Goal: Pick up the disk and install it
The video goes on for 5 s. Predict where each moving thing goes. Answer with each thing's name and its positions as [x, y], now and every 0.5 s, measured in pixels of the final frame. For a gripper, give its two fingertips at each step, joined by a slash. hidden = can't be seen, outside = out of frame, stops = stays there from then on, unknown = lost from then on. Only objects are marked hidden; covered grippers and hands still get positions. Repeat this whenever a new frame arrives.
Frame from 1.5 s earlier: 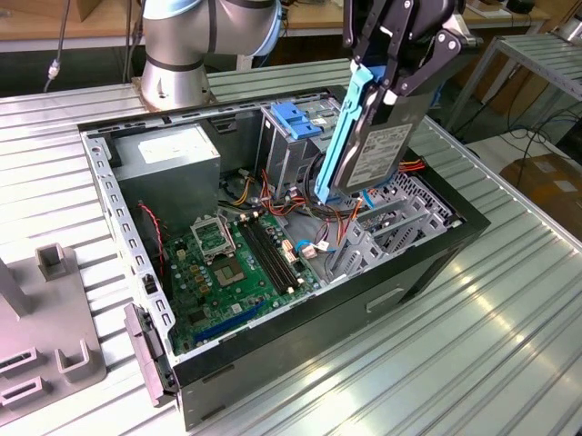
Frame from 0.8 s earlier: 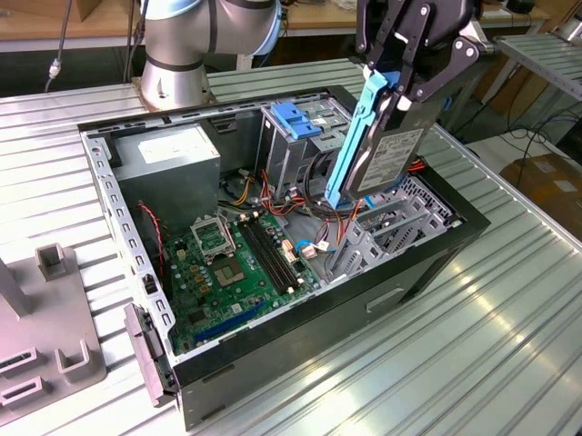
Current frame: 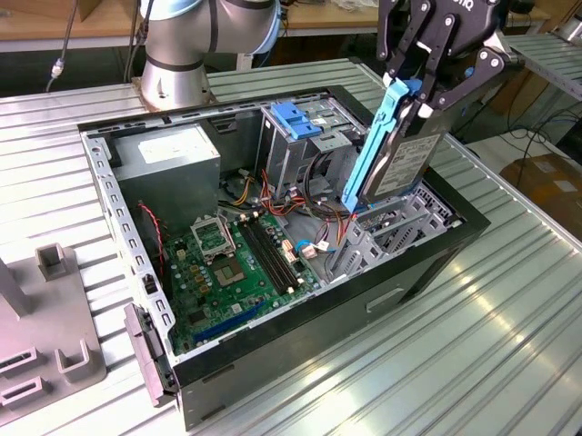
hard disk in blue caddy: [406, 140] [414, 142] [421, 145] [426, 146] [426, 146] [426, 147] [426, 149] [426, 151] [424, 153] [423, 156] [422, 158]
gripper: [391, 115]/[409, 131] [401, 118]/[419, 134] [409, 119]/[428, 135] [414, 120]/[432, 136] [414, 120]/[432, 136] [415, 120]/[433, 136] [414, 122]/[432, 138] [413, 124]/[431, 140] [412, 126]/[429, 142] [410, 130]/[428, 145] [409, 132]/[427, 147]

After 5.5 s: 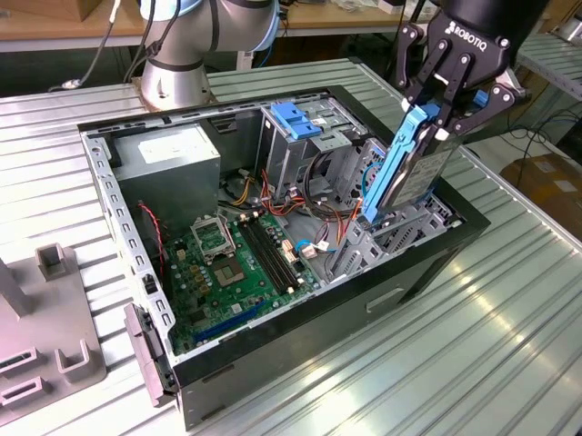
hard disk in blue caddy: [421, 161] [419, 163] [418, 165] [417, 166] [416, 168] [414, 171] [413, 175] [411, 178] [410, 182] [408, 185] [406, 188]
gripper: [408, 135]/[425, 150] [406, 138]/[423, 153] [405, 139]/[422, 155] [405, 140]/[421, 156] [404, 143]/[420, 158] [403, 145]/[419, 160] [401, 148]/[417, 163] [400, 150]/[416, 165] [395, 160]/[410, 175] [393, 163]/[408, 178] [391, 166]/[407, 181]

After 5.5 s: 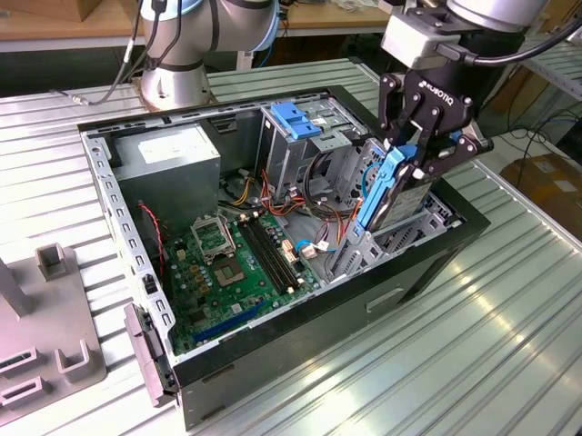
hard disk in blue caddy: [404, 192] [402, 195] [400, 198] [397, 203] [395, 208] [393, 211] [392, 214] [391, 215] [390, 217] [388, 220] [386, 226]
gripper: [390, 169]/[405, 184] [388, 172]/[403, 187] [386, 175]/[401, 190] [383, 180]/[398, 195] [381, 185]/[395, 200] [378, 189]/[392, 204] [376, 194]/[389, 209] [375, 197]/[388, 211] stops

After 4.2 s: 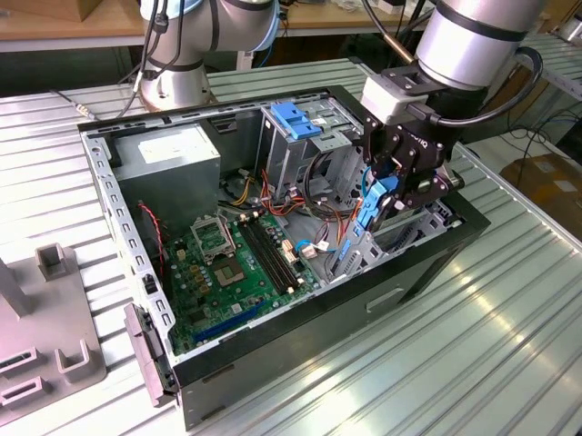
hard disk in blue caddy: [390, 217] [387, 223] [385, 228] [382, 233] [379, 239] stops
gripper: [375, 197]/[388, 211] [374, 198]/[387, 213] [373, 200]/[386, 214] [372, 198]/[388, 216] [370, 196]/[390, 218] [370, 196]/[389, 217] [379, 207]/[380, 208] stops

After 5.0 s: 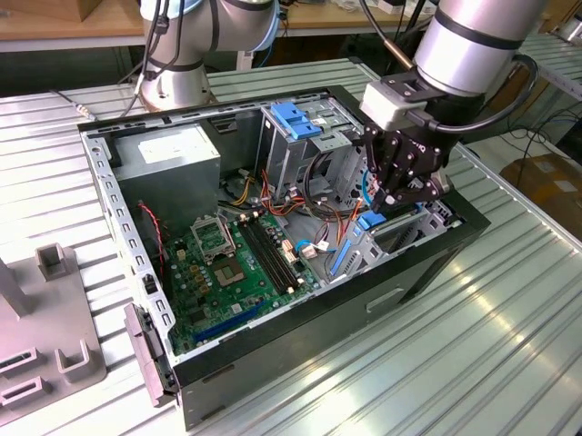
gripper: [381, 206]/[382, 207] [386, 205]/[386, 205] [389, 203]/[389, 204] [391, 203]/[391, 203] [392, 202]/[392, 202] [395, 197]/[395, 198] [397, 195]/[398, 195] [401, 194]/[401, 194] [406, 192]/[406, 192] [410, 190]/[410, 191] [414, 189]/[414, 189]

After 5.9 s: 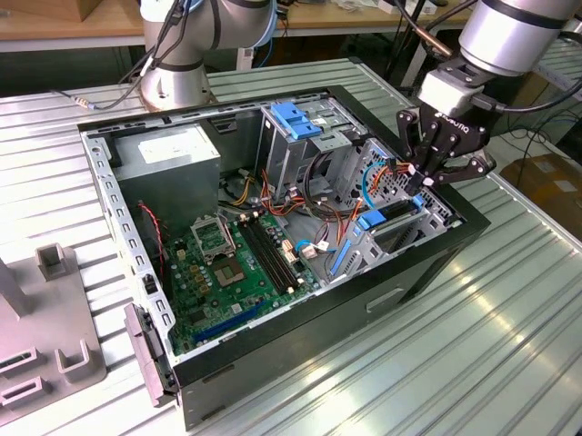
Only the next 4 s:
gripper: [415, 189]/[415, 189] [416, 188]/[416, 188] [417, 187]/[417, 187] [418, 186]/[419, 187] [424, 184]/[425, 184] [427, 181]/[427, 182] [428, 181]/[428, 181] [429, 179]/[429, 180] [431, 177]/[431, 177]

